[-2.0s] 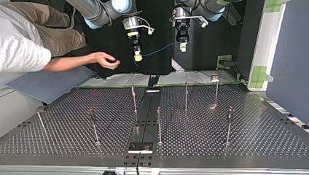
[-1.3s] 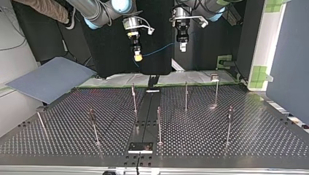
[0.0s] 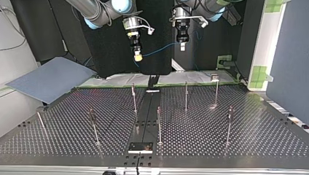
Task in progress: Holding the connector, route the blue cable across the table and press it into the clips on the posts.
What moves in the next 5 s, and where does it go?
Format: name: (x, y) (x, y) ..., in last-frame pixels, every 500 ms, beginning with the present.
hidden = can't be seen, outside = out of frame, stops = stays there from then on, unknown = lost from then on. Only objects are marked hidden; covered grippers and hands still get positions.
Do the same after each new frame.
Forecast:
blue cable: (173, 44) (172, 44) (172, 44) (173, 44) (172, 44) (173, 44) (172, 44) (174, 43) (175, 42) (176, 41) (179, 46)
robot's right gripper: (139, 58) (139, 58) (139, 58) (139, 58) (139, 58) (139, 58) (139, 58) (143, 53) (144, 52) (144, 52) (154, 57)

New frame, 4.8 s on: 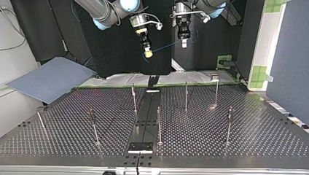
blue cable: (177, 42) (183, 53) (189, 60) (194, 63) (199, 66) (205, 71) (210, 80) (213, 88) (215, 96) (217, 100) (221, 102)
robot's left gripper: (184, 47) (193, 57) (208, 60) (210, 63) (218, 67) (227, 71) (231, 82) (238, 91) (239, 99) (241, 103) (244, 107)
robot's right gripper: (149, 54) (157, 64) (157, 74) (164, 77) (171, 79) (173, 81) (178, 86) (182, 93) (183, 103) (184, 105) (190, 105)

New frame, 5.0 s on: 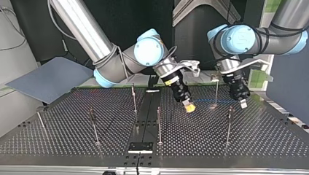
blue cable: (221, 102) (220, 106) (219, 108) (218, 111) (219, 111) (219, 111) (218, 110) (217, 108) (215, 108) (213, 108) (212, 108)
robot's left gripper: (244, 107) (244, 114) (246, 118) (248, 123) (250, 126) (252, 126) (253, 121) (247, 109) (237, 91) (229, 91) (221, 97)
robot's right gripper: (190, 105) (187, 107) (184, 110) (182, 111) (178, 114) (177, 114) (178, 113) (178, 113) (179, 112) (176, 113) (176, 113)

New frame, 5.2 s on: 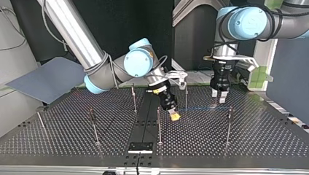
blue cable: (211, 108) (211, 108) (211, 108) (211, 108) (211, 107) (208, 97) (203, 88) (202, 84) (200, 82) (199, 84) (198, 86)
robot's left gripper: (218, 99) (218, 104) (214, 112) (216, 118) (215, 116) (212, 101) (207, 90) (202, 82) (199, 81) (199, 84) (198, 87)
robot's right gripper: (176, 113) (176, 113) (175, 113) (175, 113) (175, 113) (174, 110) (172, 98) (168, 88) (163, 84) (161, 83) (159, 86)

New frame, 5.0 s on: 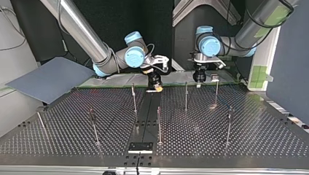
blue cable: (198, 86) (197, 88) (196, 90) (195, 91) (195, 90) (194, 88) (196, 87) stops
robot's left gripper: (198, 87) (197, 90) (199, 98) (202, 99) (201, 92) (198, 88) (196, 82) (188, 77) (175, 79) (178, 81) (173, 82)
robot's right gripper: (159, 86) (157, 88) (154, 92) (152, 93) (148, 93) stops

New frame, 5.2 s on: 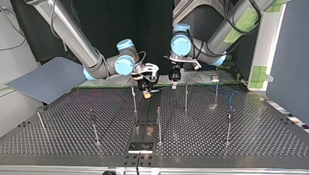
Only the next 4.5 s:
blue cable: (198, 87) (198, 87) (198, 87) (197, 87) (194, 88) (190, 89) (187, 92) (186, 95) (185, 99) (184, 101)
robot's left gripper: (173, 85) (171, 92) (171, 92) (173, 90) (173, 90) (174, 94) (174, 99) (176, 105) (173, 109) (173, 113)
robot's right gripper: (148, 92) (148, 93) (147, 93) (147, 93) (145, 95) (140, 98) (135, 99) (126, 104) (129, 103) (128, 109)

